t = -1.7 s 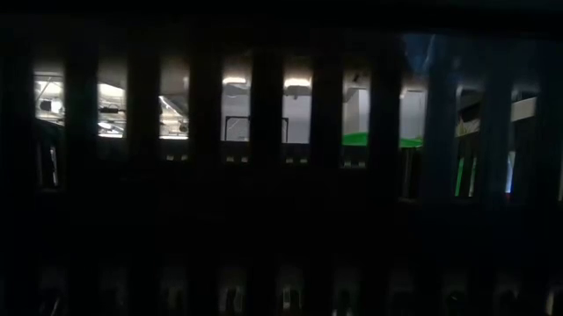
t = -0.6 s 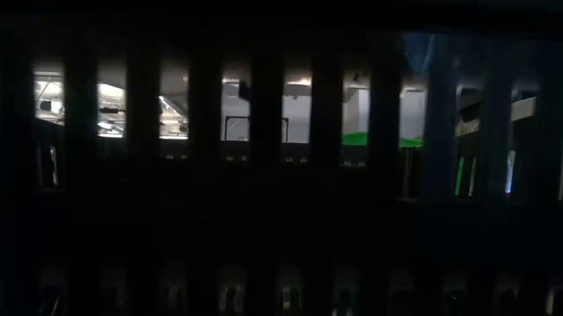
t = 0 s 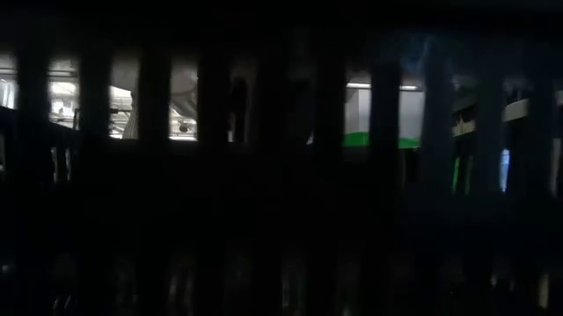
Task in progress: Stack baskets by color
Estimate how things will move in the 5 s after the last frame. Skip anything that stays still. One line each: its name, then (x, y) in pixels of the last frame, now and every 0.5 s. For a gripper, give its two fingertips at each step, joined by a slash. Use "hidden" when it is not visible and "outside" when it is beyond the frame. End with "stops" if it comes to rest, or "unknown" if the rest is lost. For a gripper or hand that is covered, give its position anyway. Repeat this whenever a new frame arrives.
black slotted basket: (281, 158) (211, 95) (190, 71) (198, 71) (211, 49) (223, 33) (230, 22) (228, 22) (226, 22) (223, 25) (213, 38)
left gripper: outside outside outside outside outside outside outside outside outside (208, 13)/(212, 12) (205, 24)/(209, 22)
right gripper: (251, 154)/(277, 154) (239, 89)/(253, 89) (216, 57)/(223, 59) (217, 61)/(224, 62) (229, 35)/(236, 37) (240, 15)/(246, 17) (246, 3)/(252, 5) (245, 3)/(252, 4) outside outside outside

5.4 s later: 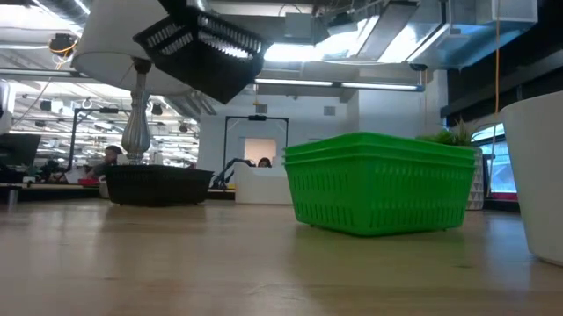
black slotted basket: (203, 54) (199, 77) (194, 97) (189, 117) (185, 134) (178, 146) (165, 147) (154, 151) (148, 154) stops
left gripper: (193, 39)/(197, 38) (171, 66)/(176, 64) (153, 85)/(157, 83) (141, 104)/(145, 102) (135, 121)/(139, 119) (122, 135)/(128, 133) (106, 140)/(119, 137) (122, 100)/(132, 97) (137, 59)/(146, 55) (141, 24)/(150, 18) (135, 12)/(144, 5)

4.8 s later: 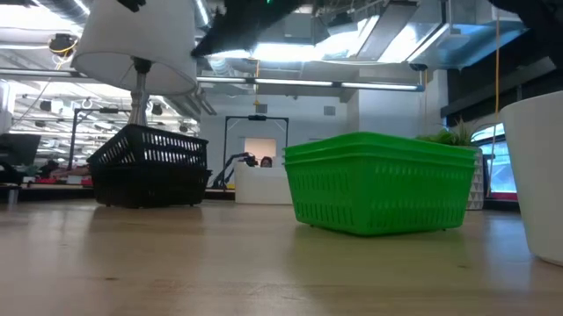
black slotted basket: (148, 154) (148, 154) (149, 162) (150, 180) stops
left gripper: (135, 12)/(144, 5) outside outside outside (125, 3)/(129, 1) (127, 3)/(131, 1) (127, 3)/(131, 1) (127, 3)/(131, 1) (127, 3)/(131, 1) (125, 4)/(129, 2) (122, 6)/(127, 3)
right gripper: (190, 54)/(194, 57) (166, 116)/(169, 120) (168, 117)/(171, 121) (180, 86)/(185, 91) outside outside outside outside outside outside (547, 75)/(561, 70)

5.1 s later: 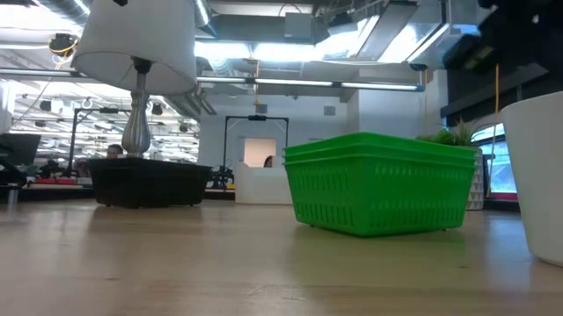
white plastic bin: (547, 177) (547, 177) (547, 177) (529, 110) (510, 42) (380, 53) (277, 67) (282, 96) (287, 125) (291, 142) (295, 118)
left gripper: (121, 6)/(127, 4) (121, 6)/(127, 4) (121, 6)/(127, 4) (121, 6)/(127, 4) (121, 6)/(127, 4) (123, 6)/(128, 3) (126, 6)/(131, 4) (133, 12)/(140, 9) (141, 18)/(148, 15) (147, 23)/(155, 19) (147, 23)/(154, 19)
right gripper: (547, 75)/(561, 70) (538, 119)/(561, 114) (538, 144)/(556, 140) outside outside outside (324, 84)/(327, 86) (324, 112)/(328, 114) (324, 140)/(328, 142) (324, 156)/(328, 158) (328, 132)/(332, 135)

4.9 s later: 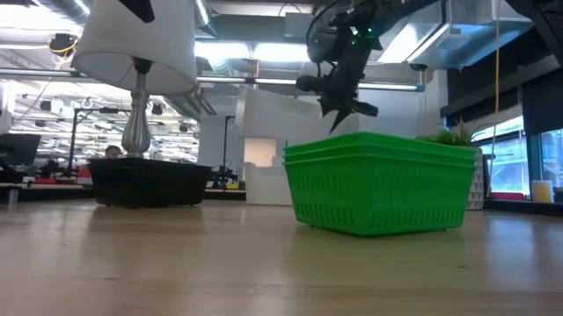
white plastic bin: (292, 117) (304, 121) (306, 127) (300, 148) (298, 155) (297, 149) (297, 156) (297, 152) (297, 149) (293, 174) (291, 176)
right gripper: (326, 132)/(330, 134) (335, 133)/(339, 136) (339, 136)/(342, 138) (339, 154)/(343, 156) (339, 154)/(343, 156) (338, 153)/(342, 154) (341, 153)/(345, 154) (341, 152)/(345, 154) (338, 152)/(342, 154) (333, 149)/(347, 153) (340, 129)/(350, 132)

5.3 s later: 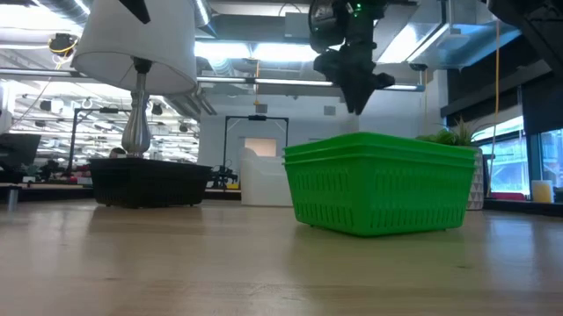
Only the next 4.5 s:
white plastic bin: (291, 176) (291, 176) (291, 176) (291, 176) (289, 176) (280, 176) (273, 176) stops
white plastic bin: (290, 184) (290, 184) (290, 184) (290, 184) (289, 184) (280, 184) (272, 184) stops
white plastic bin: hidden hidden hidden hidden hidden hidden hidden (339, 110) (310, 92) (281, 74)
left gripper: (145, 25)/(150, 21) (148, 31)/(156, 27) (148, 33)/(156, 29) (148, 34)/(156, 32) (149, 36)/(157, 33) (149, 36)/(157, 33) (149, 36)/(156, 34) (150, 36)/(157, 33) (160, 29)/(168, 25) (169, 22)/(179, 18)
right gripper: (350, 112)/(359, 115) (363, 142)/(372, 140) (360, 155)/(369, 152) (356, 167)/(366, 165) (354, 177)/(363, 175) (358, 174)/(362, 173) (358, 147)/(362, 145) (333, 109)/(337, 106) (322, 94)/(326, 93) (311, 80)/(316, 81)

